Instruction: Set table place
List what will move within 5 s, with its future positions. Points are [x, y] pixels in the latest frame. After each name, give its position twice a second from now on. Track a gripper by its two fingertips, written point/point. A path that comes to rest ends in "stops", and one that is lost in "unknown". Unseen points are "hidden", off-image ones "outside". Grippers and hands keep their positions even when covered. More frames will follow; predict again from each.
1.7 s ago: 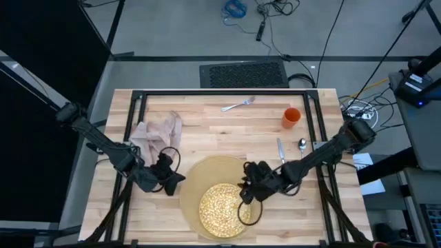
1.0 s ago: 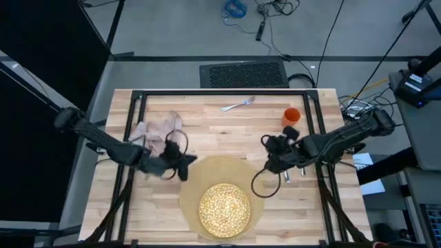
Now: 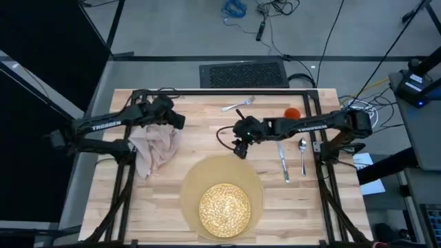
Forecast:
pale pink cloth napkin: [156, 142] [156, 142] [156, 142] [158, 141] [163, 140] [167, 140] [174, 136] [184, 130] [193, 124] [196, 121] [199, 118]
left gripper: [177, 119]/[175, 113] [176, 120]/[174, 113] [176, 118]/[174, 114] [179, 115]/[178, 113] [185, 112]/[184, 110] [190, 109]/[190, 107] [195, 101]/[195, 99] [200, 90]/[200, 88] [205, 79]/[205, 77] stops
right gripper: [232, 143]/[234, 130] [231, 143]/[233, 130] [231, 143]/[233, 130] [231, 143]/[232, 130] [230, 141]/[232, 129] [229, 140]/[231, 128] [224, 139]/[227, 127] [215, 138]/[219, 127] [206, 136]/[212, 127] [209, 131]/[213, 125] [212, 126]/[213, 123]

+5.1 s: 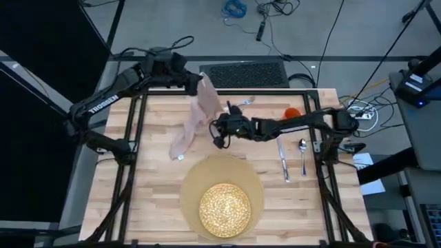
pale pink cloth napkin: [200, 117] [223, 105] [220, 110] [214, 104] [176, 116] [180, 127] [223, 125] [229, 134] stops
left gripper: [203, 78]/[203, 76] [195, 76]/[195, 74] [191, 78]/[191, 76] [174, 75]/[174, 73] [137, 88]/[136, 86] [155, 87]/[155, 84] [209, 100]/[209, 98] [218, 110]/[216, 106] [183, 118]/[183, 114] [184, 127]/[183, 121] [187, 126]/[185, 122]
right gripper: [212, 125]/[213, 123] [236, 96]/[236, 94] [247, 85]/[248, 83] [242, 90]/[243, 88] [186, 106]/[187, 104] [203, 98]/[204, 96] [245, 96]/[256, 101] [245, 97]/[258, 102] [233, 113]/[247, 116] [219, 132]/[234, 133] [220, 135]/[233, 138]

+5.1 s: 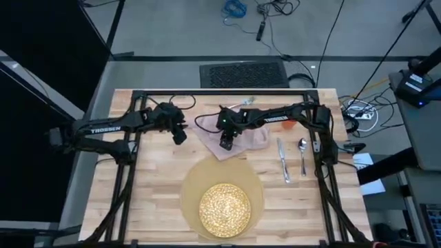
left gripper: [188, 126]/[185, 121] [188, 127]/[185, 122] [188, 127]/[185, 122] [193, 126]/[189, 121] [199, 131]/[196, 126] [203, 143]/[199, 134] [207, 147]/[203, 138] [209, 149]/[205, 140] [208, 146]/[206, 142] stops
right gripper: [220, 134]/[234, 138] [223, 134]/[230, 136] [226, 131]/[228, 132] [230, 123]/[232, 124] [231, 119]/[233, 120] [232, 118]/[234, 118] [233, 117]/[235, 118] [233, 117]/[235, 118] [233, 117]/[235, 118] [232, 121]/[234, 121] [230, 127]/[232, 128]

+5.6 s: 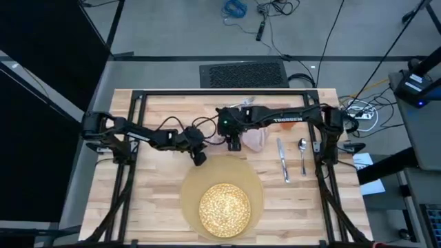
pale pink cloth napkin: [236, 136] [236, 136] [236, 136] [236, 136] [236, 135] [225, 131] [220, 132] [220, 137] [217, 142] [210, 147] [216, 140]
left gripper: [207, 146]/[207, 145] [207, 147]/[207, 145] [207, 147]/[207, 145] [207, 147]/[206, 145] [206, 143]/[205, 142] [191, 126]/[191, 124] [176, 118]/[176, 116] [164, 118]/[164, 116] [159, 118]/[159, 116] [166, 117]/[166, 115] [170, 112]/[170, 110]
right gripper: [227, 135]/[230, 135] [225, 134]/[236, 134] [225, 137]/[236, 136] [228, 137]/[230, 137] [227, 126]/[229, 126] [232, 109]/[233, 107] [241, 102]/[241, 100] [251, 104]/[252, 102] [255, 102]/[256, 100] [249, 95]/[250, 93] [243, 85]/[243, 83]

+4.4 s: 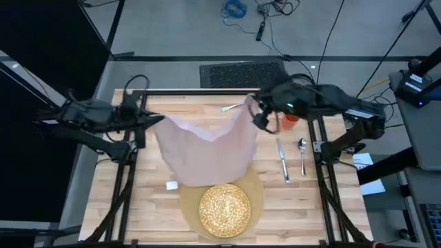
pale pink cloth napkin: [209, 148] [216, 141] [216, 136] [212, 136] [209, 133] [210, 126] [206, 123] [209, 131] [212, 140] [223, 149] [219, 147]
left gripper: [165, 118]/[165, 116] [170, 114]/[170, 112] [171, 103]/[170, 101] [168, 101]/[167, 99] [163, 98]/[163, 96] [160, 96]/[159, 94] [157, 94]/[156, 92] [163, 119]/[162, 117] [169, 143]/[168, 141] [160, 139]/[160, 137] [165, 126]/[165, 124]
right gripper: [251, 97]/[252, 95] [243, 87]/[243, 85] [243, 77]/[244, 75] [234, 79]/[235, 77] [230, 76]/[231, 74] [231, 68]/[232, 66] [230, 71]/[231, 69] [241, 91]/[241, 89] [251, 112]/[252, 109] [260, 102]/[261, 100] [241, 96]/[242, 94]

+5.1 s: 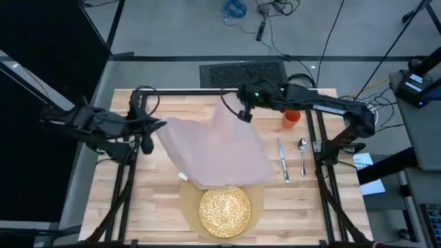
pale pink cloth napkin: [217, 147] [216, 138] [218, 138] [220, 138] [222, 140] [223, 145] [223, 147] stops
left gripper: [167, 123]/[167, 121] [170, 103]/[170, 101] [173, 106]/[173, 104] [177, 109]/[176, 107] [179, 115]/[178, 113] [177, 135]/[177, 133] [178, 149]/[177, 147] [179, 156]/[179, 154] [180, 157]/[180, 155] [181, 157]/[181, 155] [181, 159]/[177, 157]
right gripper: [237, 95]/[238, 93] [238, 83]/[239, 81] [244, 89]/[246, 88] [250, 96]/[252, 96] [256, 106]/[258, 106] [259, 126]/[261, 126] [260, 140]/[262, 140] [262, 149]/[264, 150] [263, 147]/[265, 148] [263, 145]/[265, 145] [261, 144]/[271, 148]

